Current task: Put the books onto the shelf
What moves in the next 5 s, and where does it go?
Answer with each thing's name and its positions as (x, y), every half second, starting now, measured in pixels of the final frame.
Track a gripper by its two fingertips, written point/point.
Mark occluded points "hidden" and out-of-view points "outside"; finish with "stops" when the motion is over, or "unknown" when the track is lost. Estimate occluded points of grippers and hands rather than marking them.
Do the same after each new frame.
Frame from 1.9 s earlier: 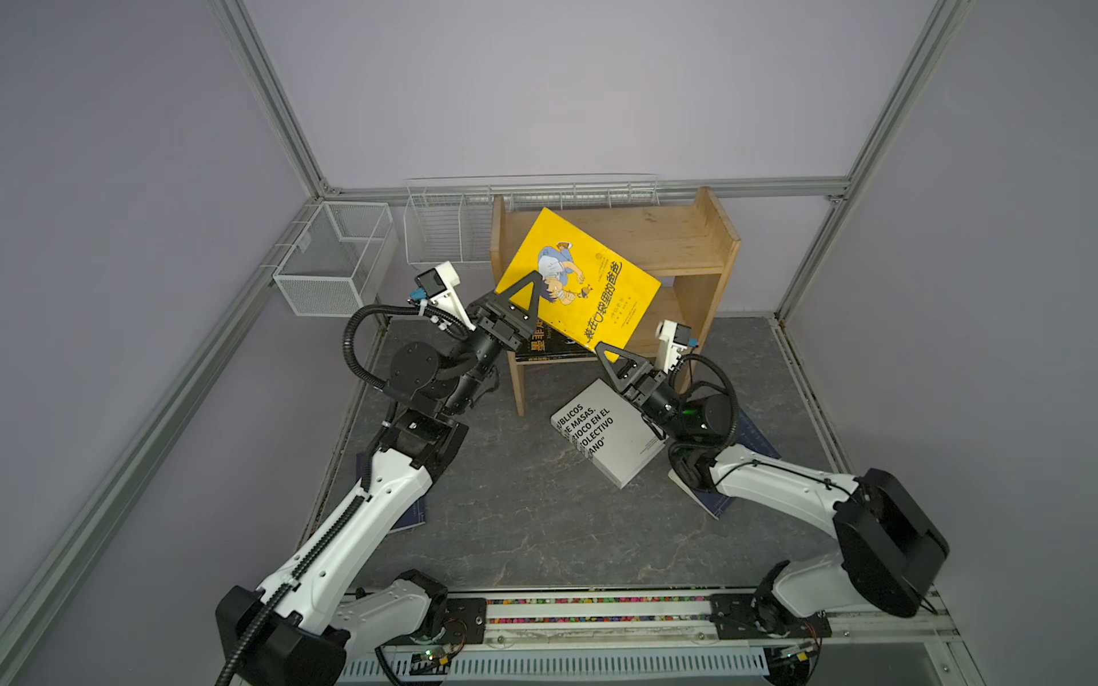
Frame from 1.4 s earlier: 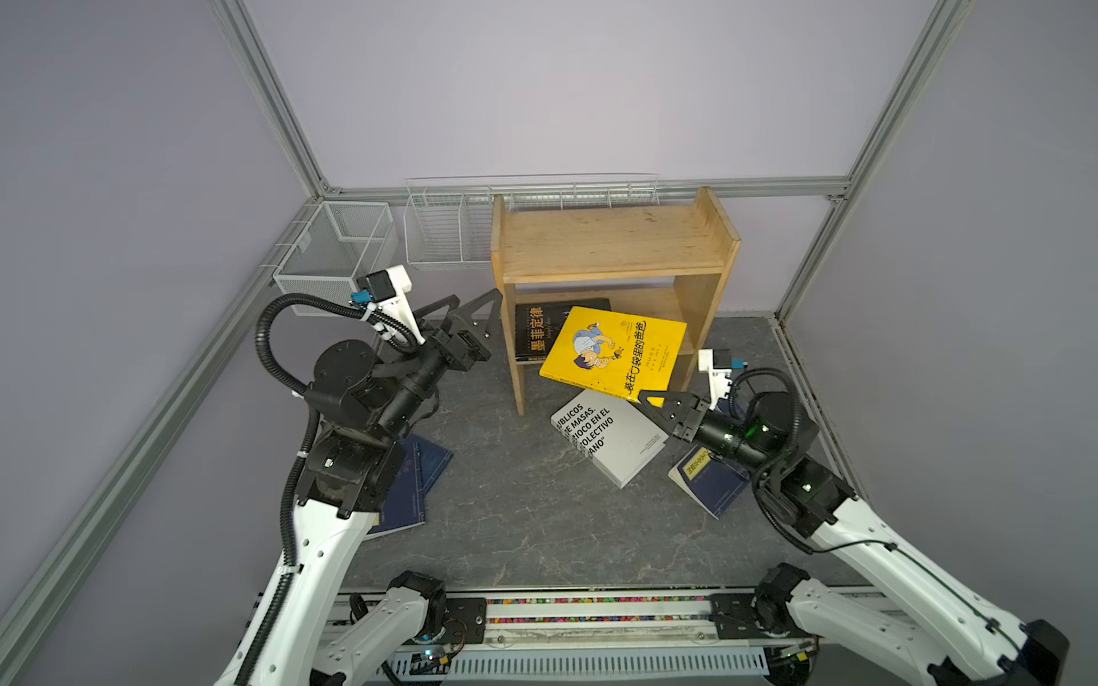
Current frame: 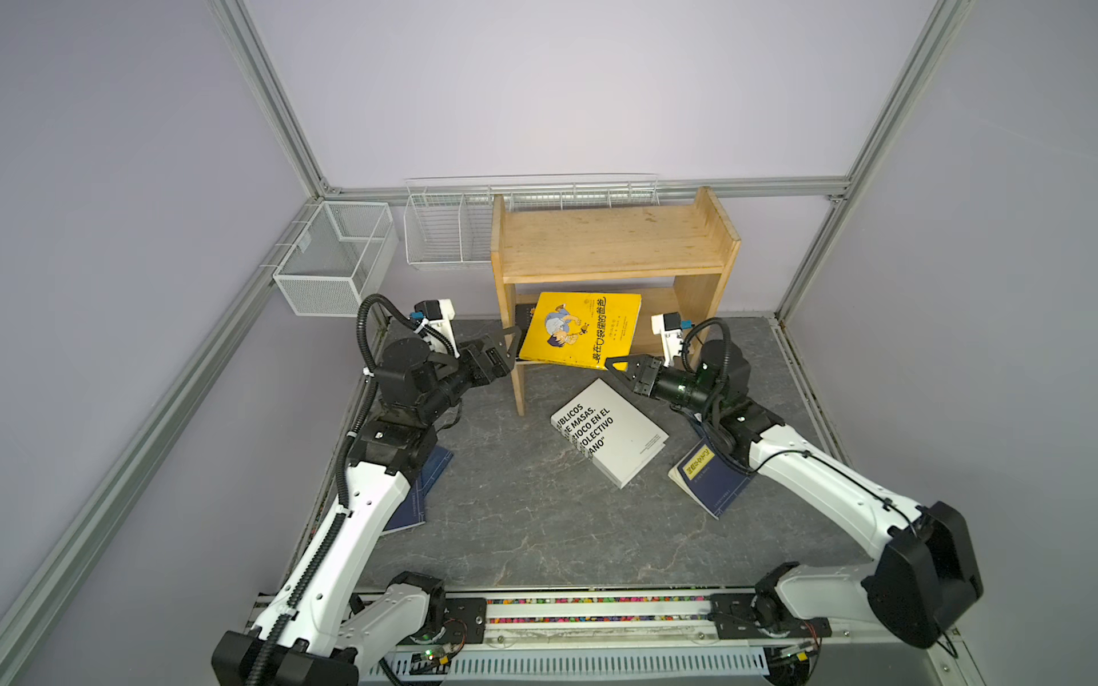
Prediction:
right gripper: (606, 360)/(607, 367) (603, 350)/(604, 357) (600, 341)/(602, 348) (599, 338)/(601, 345) (599, 336)/(600, 343) (599, 332)/(601, 341) (601, 329)/(604, 340) stops

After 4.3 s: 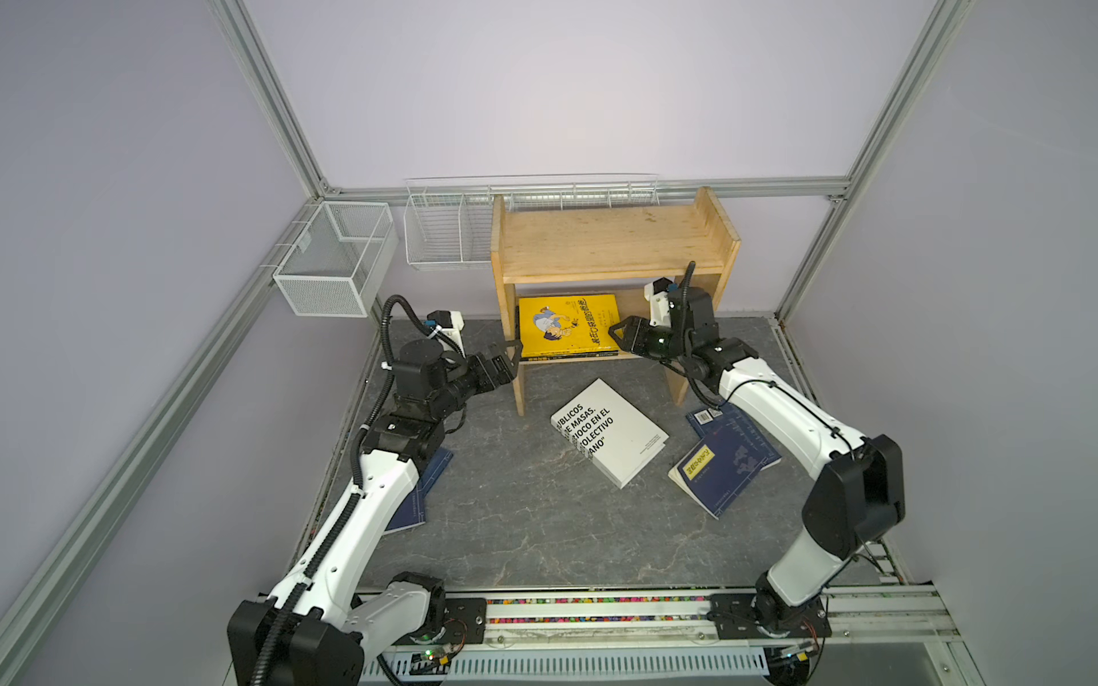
white book with black lettering: (609, 432) (609, 432) (609, 432) (609, 432) (609, 432) (609, 432) (605, 433) (599, 433) (594, 434) (586, 441) (578, 449)
left gripper: (520, 341)/(513, 346) (520, 341)/(513, 346) (524, 344)/(518, 349) (541, 369)/(536, 377) (562, 400)/(557, 412) (583, 431)/(577, 446) (588, 435)/(583, 451) (590, 433)/(585, 448) (592, 430)/(587, 446) (584, 428)/(579, 444) (577, 425)/(571, 442)
right gripper: (609, 328)/(612, 338) (609, 329)/(612, 339) (606, 332)/(610, 341) (611, 359)/(615, 369) (618, 391)/(622, 403) (625, 424)/(630, 437) (625, 431)/(631, 444) (624, 432)/(630, 443) (623, 432)/(630, 442) (617, 440)/(624, 449) (611, 447)/(618, 455)

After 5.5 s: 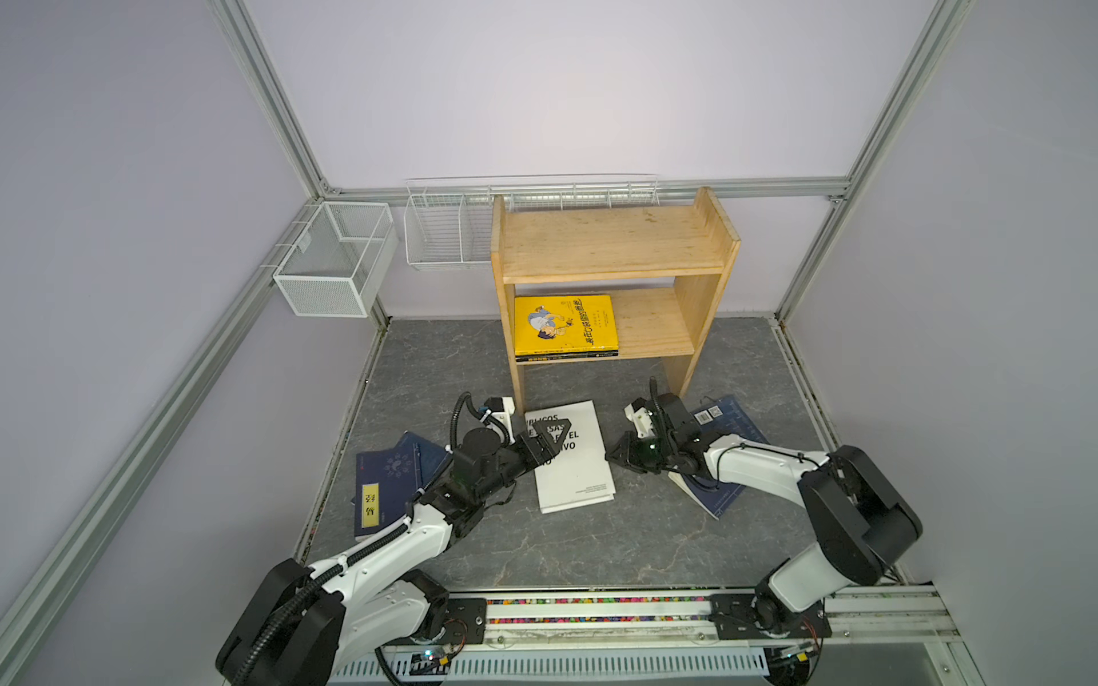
left gripper: (570, 422)/(563, 441) (562, 433)/(555, 450) (552, 448)/(546, 463) (552, 449)/(546, 465) (551, 449)/(545, 465) (548, 448)/(544, 463) (559, 441)/(552, 454) (576, 441)/(570, 454) (578, 423)/(572, 437) (580, 405)/(575, 419) (576, 402)/(570, 416)
right gripper: (606, 454)/(612, 461) (604, 453)/(609, 464) (607, 449)/(610, 464) (609, 447)/(612, 461) (598, 445)/(600, 461) (588, 440)/(592, 454) (582, 429)/(587, 441) (585, 418)/(588, 430) (573, 428)/(578, 438) (561, 437)/(567, 446) (564, 442)/(571, 451)

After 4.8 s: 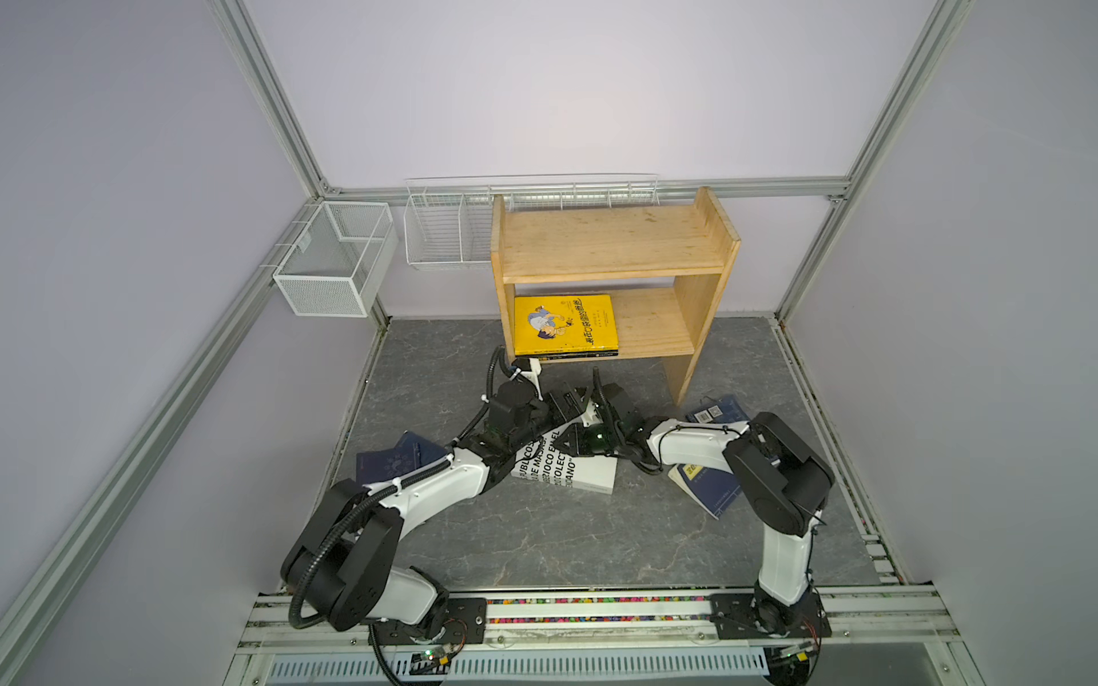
white book with black lettering: (568, 453) (585, 449) (589, 446) (590, 449) (567, 466) (561, 469) (561, 469) (558, 466) (546, 456) (533, 446) (523, 437)
left gripper: (582, 394)/(576, 408) (558, 429)/(551, 446) (559, 446)/(552, 459) (555, 436)/(550, 449) (536, 427)/(533, 440) (536, 430)/(532, 443) (541, 435)/(537, 447) (549, 434)/(543, 447) (566, 411)/(558, 426) (583, 387)/(573, 406) (591, 371)/(580, 392)
right gripper: (554, 442)/(561, 451) (583, 434)/(592, 446) (599, 421)/(606, 434) (598, 416)/(604, 429) (579, 438)/(586, 452) (575, 442)/(582, 456) (576, 439)/(582, 453) (575, 438)/(580, 452) (565, 443)/(571, 455) (555, 449)/(561, 459) (547, 453)/(554, 461)

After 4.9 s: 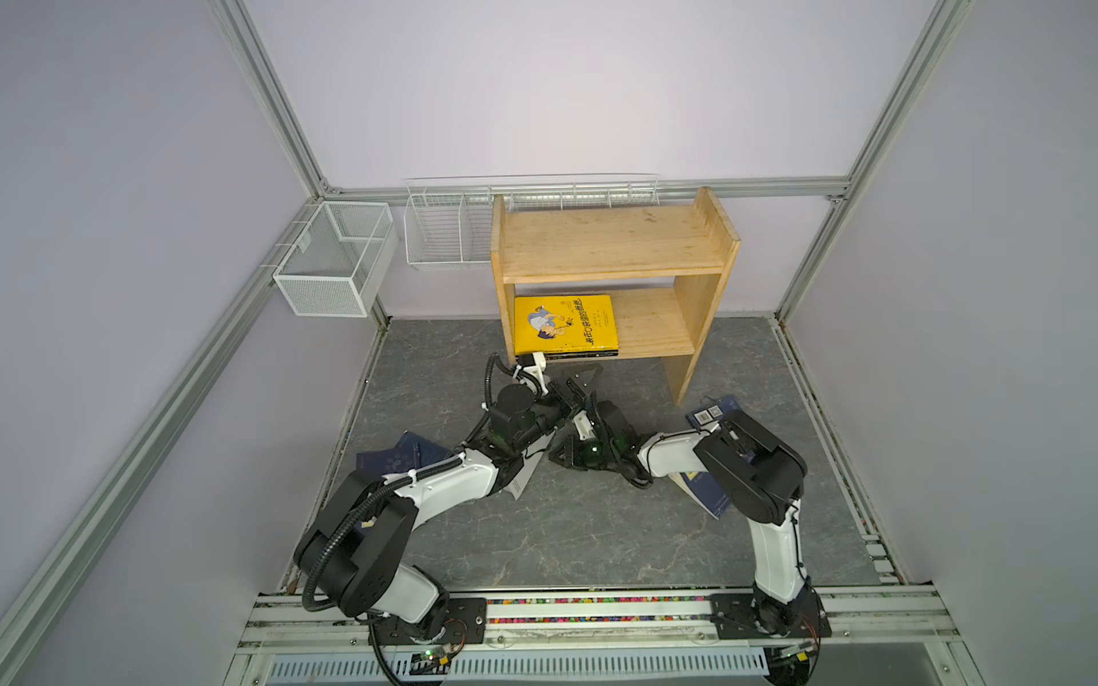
white book with black lettering: (523, 437) (521, 435) (518, 433) (516, 432) (516, 433) (518, 434) (526, 397) (542, 306) (562, 229) (582, 221) (596, 225)
left gripper: (597, 369)/(585, 389) (567, 382)/(559, 401) (538, 395)/(532, 412) (523, 406)/(520, 420) (526, 412)/(522, 424) (526, 418)/(523, 427) (529, 386)/(526, 394) (530, 300)/(528, 309) (536, 229)/(536, 238) (552, 228)/(552, 236) (564, 234)/(564, 242)
right gripper: (547, 453)/(554, 461) (547, 453)/(554, 461) (547, 454)/(554, 461) (546, 454)/(553, 461) (545, 454)/(552, 461) (547, 457)/(554, 463) (570, 442)/(573, 452) (614, 400)/(608, 417) (635, 358)/(627, 384) (613, 335)/(626, 327) (614, 315)/(621, 318)

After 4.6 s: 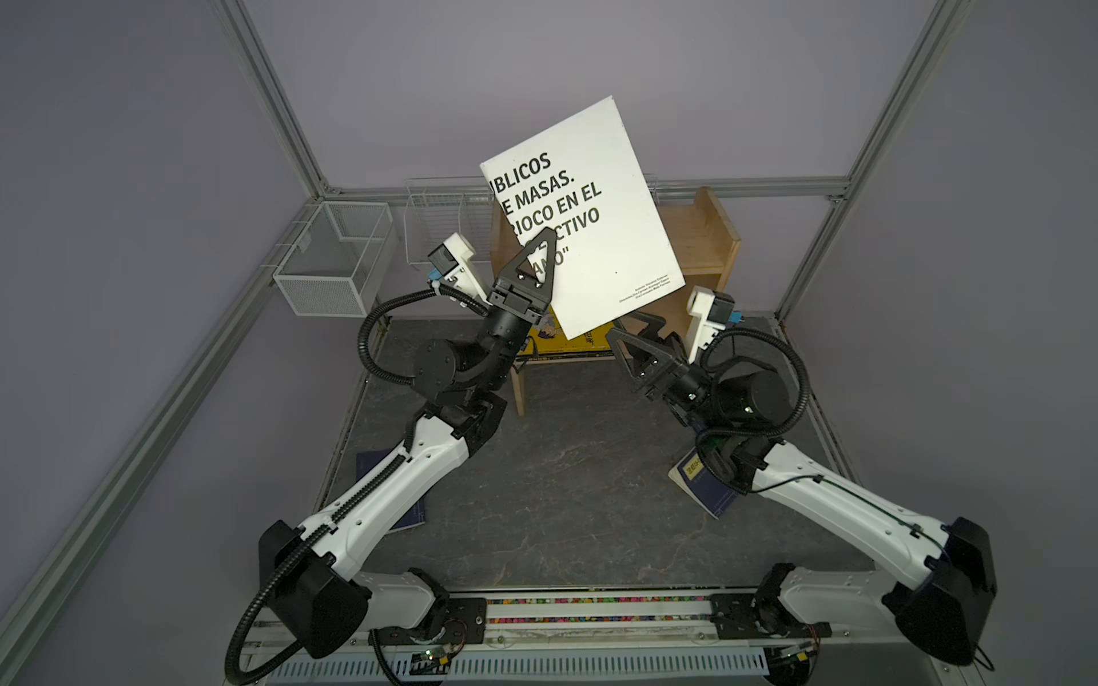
white book with black lettering: (585, 220) (599, 226) (599, 230) (614, 236) (628, 256) (618, 278) (586, 307) (574, 323) (578, 336) (570, 362) (568, 341)
left gripper: (554, 228)/(554, 237) (566, 235)/(566, 244) (572, 239)/(572, 247) (557, 246)/(553, 255) (572, 266)/(566, 275) (583, 284)/(580, 294) (561, 317)/(560, 325) (554, 336)/(554, 345) (560, 350)/(559, 359) (551, 374)/(551, 382) (554, 353)/(554, 362)
right gripper: (611, 331)/(628, 314) (614, 310)/(619, 319) (609, 302)/(613, 310) (627, 300)/(629, 309) (647, 316)/(648, 325) (642, 330)/(643, 339) (633, 333)/(635, 342) (640, 338)/(644, 350) (646, 342)/(651, 356) stops

